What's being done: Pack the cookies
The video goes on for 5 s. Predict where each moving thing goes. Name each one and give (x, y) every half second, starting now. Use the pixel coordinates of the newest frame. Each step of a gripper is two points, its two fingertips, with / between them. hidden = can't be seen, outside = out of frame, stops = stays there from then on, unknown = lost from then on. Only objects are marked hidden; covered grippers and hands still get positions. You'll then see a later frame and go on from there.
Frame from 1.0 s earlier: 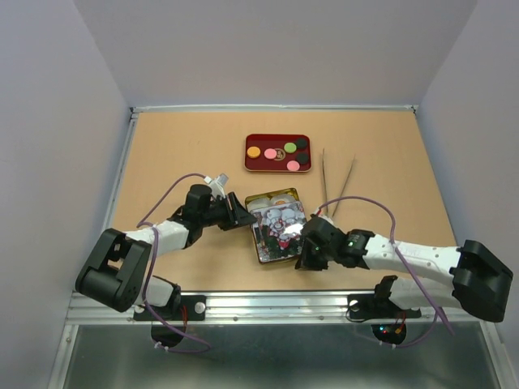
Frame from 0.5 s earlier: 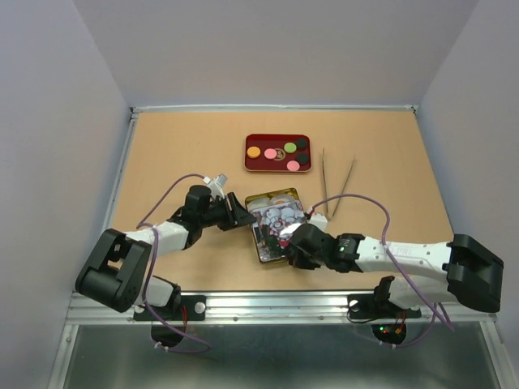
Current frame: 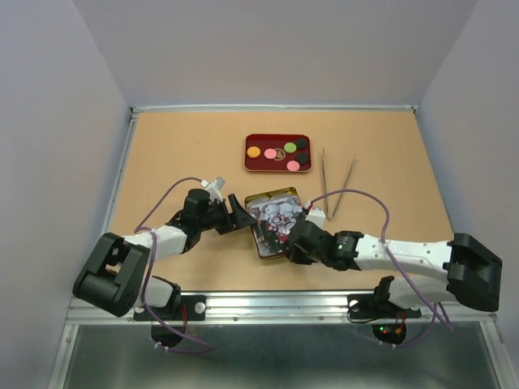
snowman-decorated tin lid: (279, 227) (278, 221) (277, 218) (277, 218) (277, 218) (277, 218) (275, 215) (272, 207) (275, 208) (286, 216) (287, 216)
square gold cookie tin: (277, 220) (277, 220) (277, 220) (277, 220) (277, 220) (277, 220) (275, 217) (272, 211) (275, 212) (286, 220) (287, 220)
robot's left gripper: (243, 224)/(256, 220) (241, 221)/(255, 217) (240, 219)/(255, 215) (239, 219)/(254, 215) (226, 177)/(243, 170) (242, 174)/(257, 169) (250, 177)/(265, 174) (257, 181)/(271, 179) (257, 198)/(270, 195) (258, 204)/(272, 201) (244, 193)/(260, 189)
robot's right gripper: (288, 254)/(288, 254) (284, 248)/(284, 248) (280, 237)/(280, 237) (276, 223)/(276, 223) (311, 257)/(311, 257) (310, 266)/(310, 266) (294, 240)/(294, 240) (291, 228)/(291, 228) (298, 220)/(298, 220) (300, 216)/(300, 216) (280, 205)/(280, 205)

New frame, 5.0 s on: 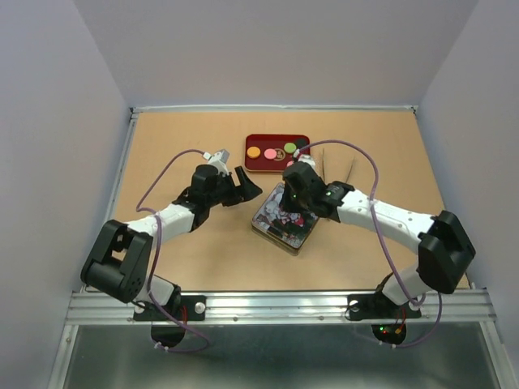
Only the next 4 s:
robot's left gripper: (244, 194)/(261, 190) (235, 194)/(252, 190) (233, 198)/(251, 194) (233, 197)/(250, 193) (233, 199)/(250, 195) (229, 198)/(247, 194) (184, 161)/(208, 157) (131, 192)/(156, 178) (128, 206)/(151, 186)
robot's right gripper: (281, 204)/(281, 204) (271, 207)/(271, 207) (269, 203)/(269, 203) (284, 176)/(284, 176) (281, 193)/(281, 193) (274, 161)/(281, 162) (325, 154)/(350, 156) (346, 182)/(369, 187) (344, 184)/(367, 188)

